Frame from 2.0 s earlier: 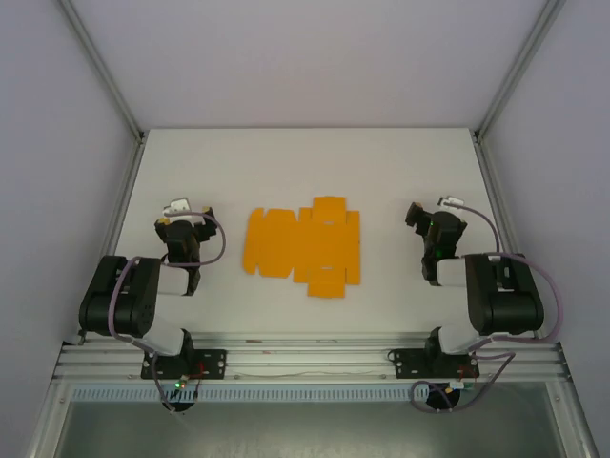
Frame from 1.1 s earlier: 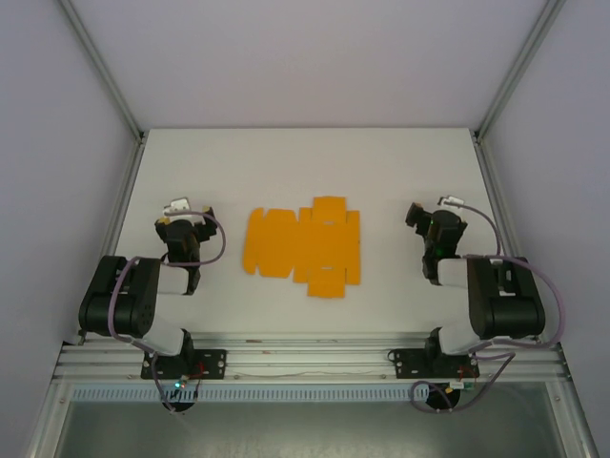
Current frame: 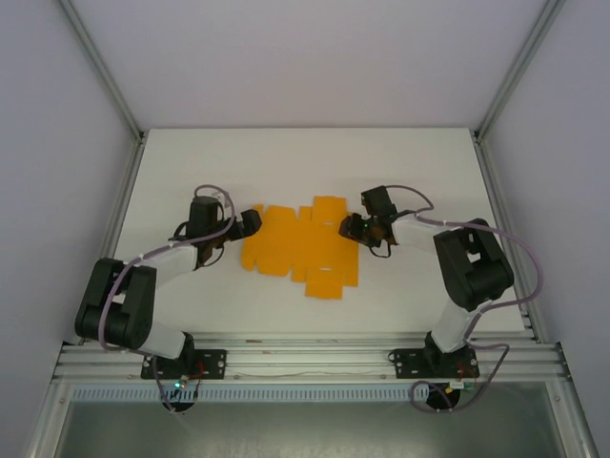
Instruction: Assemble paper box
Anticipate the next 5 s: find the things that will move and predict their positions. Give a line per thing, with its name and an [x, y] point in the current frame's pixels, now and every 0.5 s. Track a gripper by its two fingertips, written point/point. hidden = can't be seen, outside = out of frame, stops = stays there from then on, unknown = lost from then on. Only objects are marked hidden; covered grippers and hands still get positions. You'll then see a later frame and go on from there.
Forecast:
orange paper box: [303, 245] [305, 229] [307, 213] [310, 198] [315, 187] [315, 180] [313, 206] [316, 227] [313, 231] [310, 231] [307, 230]
robot's left gripper: [235, 223]/[261, 217] [260, 232]/[276, 229] [272, 217]/[273, 217] [273, 185]/[274, 185] [272, 177]/[272, 177] [268, 176]/[269, 176] [225, 193]/[252, 186] [226, 196]/[254, 189] [265, 179]/[285, 170] [276, 188]/[296, 178] [288, 192]/[303, 182]
robot's right gripper: [338, 231]/[350, 233] [339, 228]/[350, 229] [338, 219]/[356, 220] [364, 193]/[382, 191] [366, 200]/[374, 196] [368, 201]/[368, 201] [358, 213]/[358, 213] [345, 201]/[345, 200] [322, 197]/[322, 196] stops

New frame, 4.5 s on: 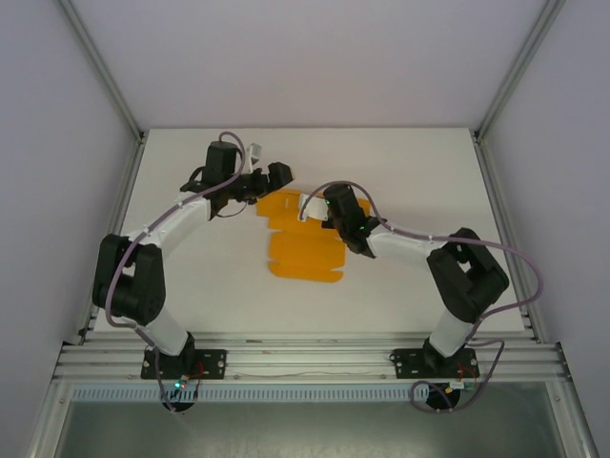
orange paper box: [310, 231] [307, 230] [305, 230] [303, 229] [301, 230] [298, 231] [296, 230] [298, 225] [304, 226] [302, 225] [297, 224]
robot's left gripper: [276, 188]/[296, 178] [288, 192]/[303, 182] [270, 189]/[292, 183] [277, 190]/[297, 183] [284, 182]/[295, 177] [274, 189]/[284, 185] [286, 196]/[295, 192] [287, 195]/[303, 188] [225, 214]/[251, 204] [246, 221]/[267, 213] [270, 215]/[282, 211]

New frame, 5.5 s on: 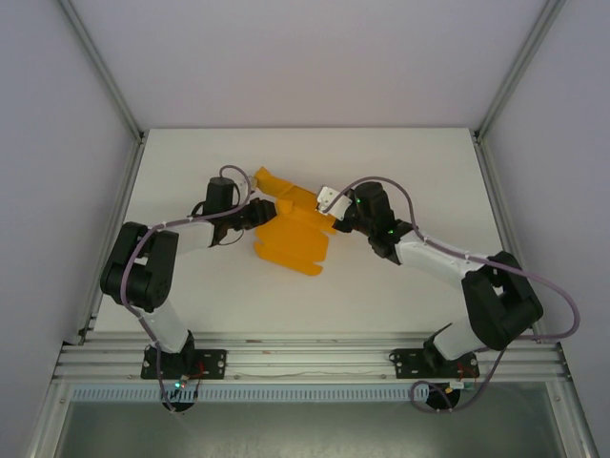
orange paper box: [297, 223] [312, 234] [318, 240] [319, 241] [321, 239] [324, 239] [324, 241] [320, 245] [320, 246] [320, 243] [318, 238]
robot's left gripper: [279, 211]/[282, 210] [262, 215]/[281, 210] [240, 187]/[267, 193] [269, 198]/[283, 213] [277, 207]/[278, 207] [306, 213]/[306, 213] [297, 215]/[300, 216] [278, 215]/[304, 221] [227, 204]/[256, 200] [268, 228]/[290, 233] [269, 225]/[291, 231]

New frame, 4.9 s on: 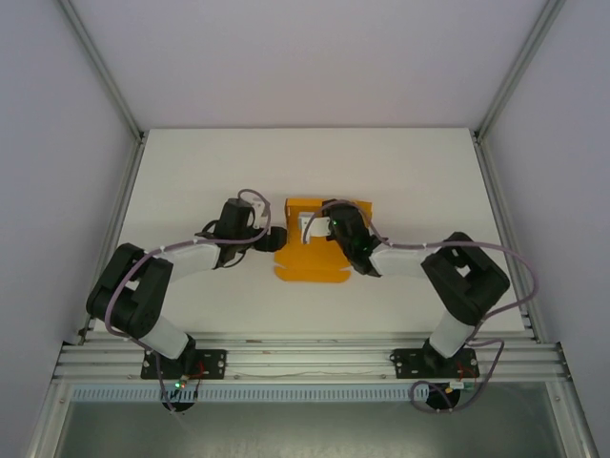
orange paper box: [319, 238] [315, 239] [311, 241] stops
robot's left gripper: [266, 229]/[288, 234] [277, 223]/[296, 229] [288, 213]/[296, 215] [292, 208]/[294, 209] [292, 208]/[294, 209] [289, 216]/[289, 216] [275, 217]/[291, 218] [276, 213]/[292, 213] [290, 214]/[291, 214] stops
robot's right gripper: [321, 203]/[321, 202] [318, 206]/[318, 206] [318, 210]/[318, 209] [318, 208]/[318, 207] [318, 208]/[318, 207] [316, 209]/[316, 208] [316, 209]/[316, 209] [316, 210]/[316, 210] [316, 209]/[316, 209] [316, 212]/[316, 204] [321, 205]/[330, 181]

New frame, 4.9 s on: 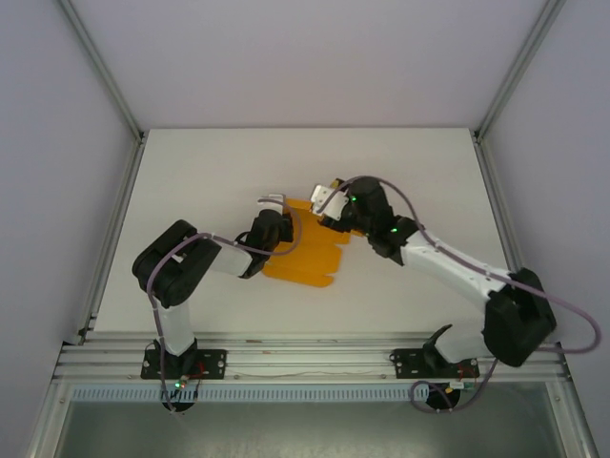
orange paper box: [308, 239] [312, 244] [311, 245] [311, 245] [311, 243] [311, 241] [312, 239] [312, 237] [311, 232] [312, 225] [315, 223]
robot's left gripper: [289, 213]/[291, 213] [298, 215]/[299, 216] [298, 215]/[299, 216] [292, 221]/[299, 223] [291, 218]/[298, 220] [294, 215]/[297, 216] [291, 213]/[296, 214] [293, 212]/[294, 213] [285, 203]/[286, 203] [287, 205]/[289, 205] [290, 204]/[291, 204]
robot's right gripper: [319, 211]/[325, 187] [314, 180]/[314, 179] [296, 206]/[296, 206] [293, 214]/[293, 214] [294, 213]/[294, 213] [295, 210]/[296, 210] [295, 210]/[295, 210] [296, 209]/[299, 207] [340, 197]/[374, 184] [340, 210]/[372, 196] [322, 198]/[354, 193]

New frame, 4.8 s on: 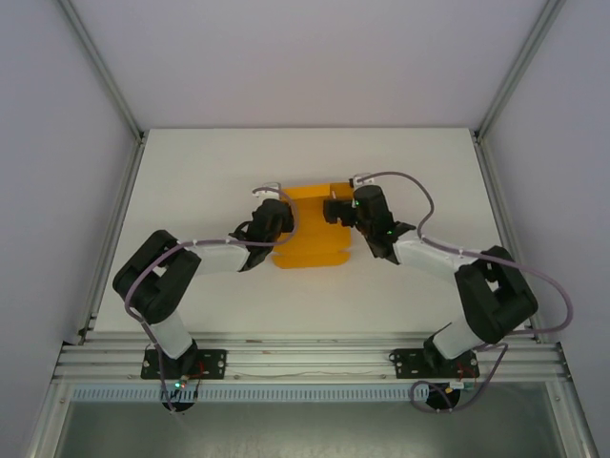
robot's right gripper: [325, 205]/[356, 195] [333, 201]/[367, 198] [382, 214]/[416, 219] [360, 205]/[390, 207] [344, 204]/[373, 201] [334, 207]/[363, 202] [356, 213]/[388, 203] [375, 196]/[393, 189] [348, 218]/[355, 207] [334, 216]/[343, 203] [332, 201]/[338, 196]

